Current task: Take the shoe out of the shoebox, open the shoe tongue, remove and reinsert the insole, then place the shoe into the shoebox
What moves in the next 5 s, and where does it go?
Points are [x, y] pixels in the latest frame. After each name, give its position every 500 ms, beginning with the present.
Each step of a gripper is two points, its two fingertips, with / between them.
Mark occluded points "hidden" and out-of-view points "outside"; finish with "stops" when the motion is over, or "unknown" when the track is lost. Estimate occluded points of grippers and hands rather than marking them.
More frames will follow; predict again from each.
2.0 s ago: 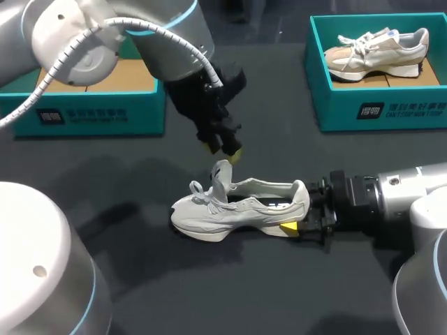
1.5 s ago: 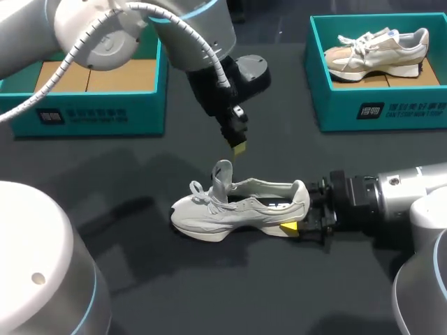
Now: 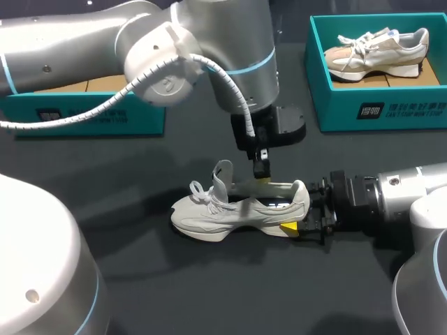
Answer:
robot's left gripper: [266, 182]/[266, 182] [270, 185]/[270, 185] [266, 197]/[266, 197] [265, 206]/[265, 206] [255, 214]/[255, 214] [248, 210]/[248, 221] [248, 211]/[247, 223] [247, 212]/[247, 214] [246, 210]/[246, 211] [242, 205]/[242, 206] [240, 200]/[240, 201]

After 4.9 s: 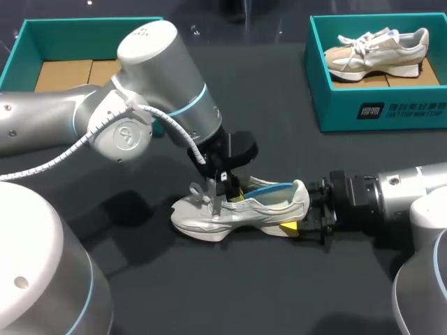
blue and black insole: [237, 202] [236, 201] [235, 199] [236, 197] [242, 195] [250, 194] [255, 195] [256, 195] stops
robot's left gripper: [240, 201]/[240, 202] [241, 199]/[241, 200] [236, 198]/[236, 199] [239, 193]/[240, 194] [246, 187]/[246, 188] [262, 190]/[262, 191] [261, 180]/[264, 193] [267, 178]/[274, 197] [271, 180]/[278, 199] [275, 182]/[282, 199] [279, 184]/[283, 193]

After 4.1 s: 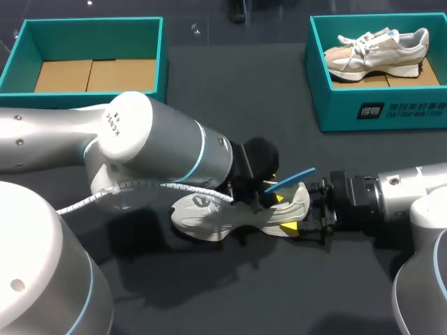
blue and black insole: [256, 195] [256, 193] [257, 191] [262, 187] [275, 178] [279, 167] [277, 155] [272, 141] [248, 128] [218, 140] [208, 146]
robot's left gripper: [272, 180]/[279, 199] [276, 182]/[283, 198] [281, 184]/[284, 191] [290, 178]/[290, 180] [305, 171]/[306, 173] [315, 149]/[315, 150] [302, 147]/[303, 148] [297, 124]/[297, 124] [263, 109]/[263, 110] [232, 111]/[232, 111] [222, 115]/[221, 115]

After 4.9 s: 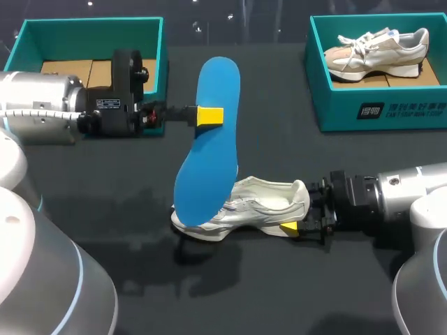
robot's right gripper: [281, 227]/[281, 199] [281, 227]/[281, 199] [281, 227]/[281, 199] [282, 228]/[283, 198] [293, 226]/[294, 197] [304, 216]/[305, 189] [303, 208]/[306, 179] [300, 207]/[302, 174] [294, 201]/[296, 168] [278, 191]/[277, 159] [265, 195]/[264, 163]

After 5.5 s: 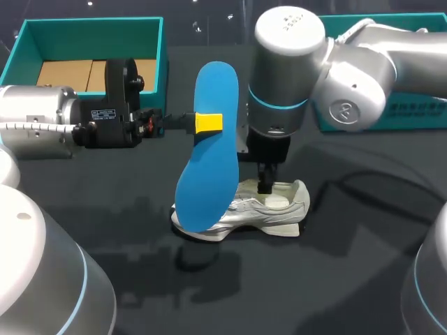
white sneaker: [240, 209] [240, 209] [241, 211] [242, 198] [244, 192] [246, 190] [247, 189] [247, 191] [249, 193] [251, 197] [251, 198]
robot's right gripper: [262, 196]/[262, 176] [257, 199]/[257, 187] [259, 197]/[259, 196] [261, 190]/[261, 189] [263, 185]/[264, 184] [262, 183]/[264, 182] [260, 186]/[262, 186] [259, 195]/[261, 195] [260, 198]/[261, 198] [263, 202]/[265, 202] [258, 202]/[270, 203]

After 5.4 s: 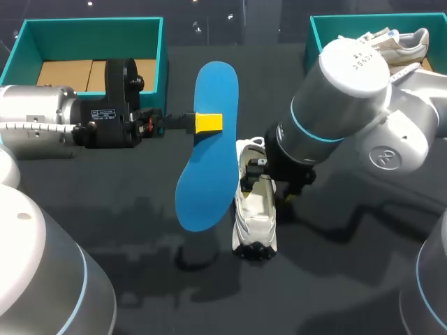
blue and black insole: [209, 150] [209, 150] [207, 141] [208, 125] [214, 123] [220, 121] [228, 114] [236, 100] [233, 94] [234, 103] [235, 105]
robot's left gripper: [222, 121]/[222, 121] [222, 121]/[222, 121] [222, 117]/[222, 118] [212, 111]/[212, 113] [221, 117]/[221, 120] [225, 128]/[225, 131] [232, 132]/[231, 134] [236, 130]/[236, 131] [234, 128]/[234, 129] [242, 128]/[242, 129] [242, 131]/[242, 132]
robot's right gripper: [247, 196]/[280, 197] [257, 189]/[292, 191] [266, 168]/[298, 177] [279, 146]/[304, 162] [285, 127]/[304, 147] [295, 103]/[307, 128] [295, 95]/[300, 123] [293, 94]/[295, 121] [284, 92]/[287, 116] [276, 95]/[280, 117] [262, 93]/[270, 119]

